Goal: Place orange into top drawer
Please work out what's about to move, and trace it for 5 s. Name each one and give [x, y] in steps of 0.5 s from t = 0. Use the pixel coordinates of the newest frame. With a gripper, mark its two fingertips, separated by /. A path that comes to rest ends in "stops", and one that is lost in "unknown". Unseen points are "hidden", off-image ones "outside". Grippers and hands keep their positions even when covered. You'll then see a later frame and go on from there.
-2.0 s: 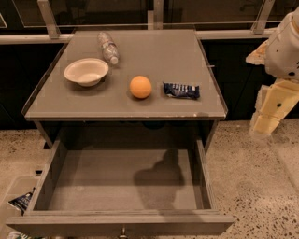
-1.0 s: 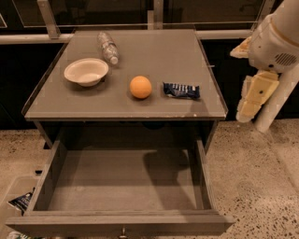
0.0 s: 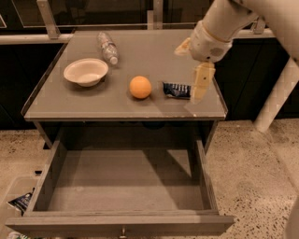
robot gripper: [175, 52]/[194, 101] [176, 53]/[195, 102] [174, 56]/[192, 104] [165, 51]/[182, 101] [160, 44]/[176, 96] [153, 41]/[171, 92] [137, 37]/[159, 87] [137, 32]/[157, 83] [132, 35]/[152, 86] [124, 47]/[146, 94] [123, 50]/[144, 96]

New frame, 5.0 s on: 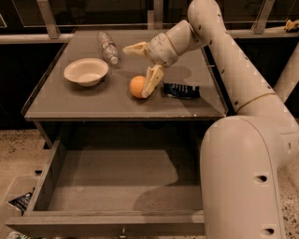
orange: [140, 87] [140, 87] [139, 87] [138, 86] [134, 84] [134, 84] [135, 84] [136, 88] [146, 93] [154, 103] [156, 122]
robot gripper: [123, 50]/[144, 96] [124, 52]/[144, 98] [125, 58]/[143, 104] [124, 64]/[139, 102] [124, 73]/[133, 95] [124, 74]/[133, 95] [124, 75]/[133, 95] [125, 79]/[135, 99] [134, 83]/[144, 106] [142, 92]/[152, 118] [144, 110]/[154, 137]

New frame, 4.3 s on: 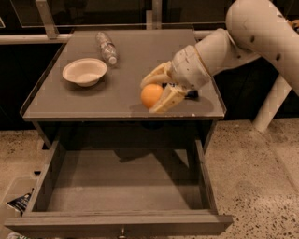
orange: [153, 97] [155, 116] [157, 134] [158, 152] [156, 165] [153, 179] [151, 182] [148, 180] [144, 185] [142, 188] [141, 190]
robot gripper: [141, 85]/[151, 112] [143, 104]/[153, 131] [146, 123]/[155, 150] [146, 140]/[156, 168] [144, 154]/[153, 181] [142, 167]/[150, 194] [141, 170]/[146, 197] [140, 168]/[142, 193] [137, 174]/[138, 198] [134, 178]/[136, 202] [134, 179]/[135, 204]

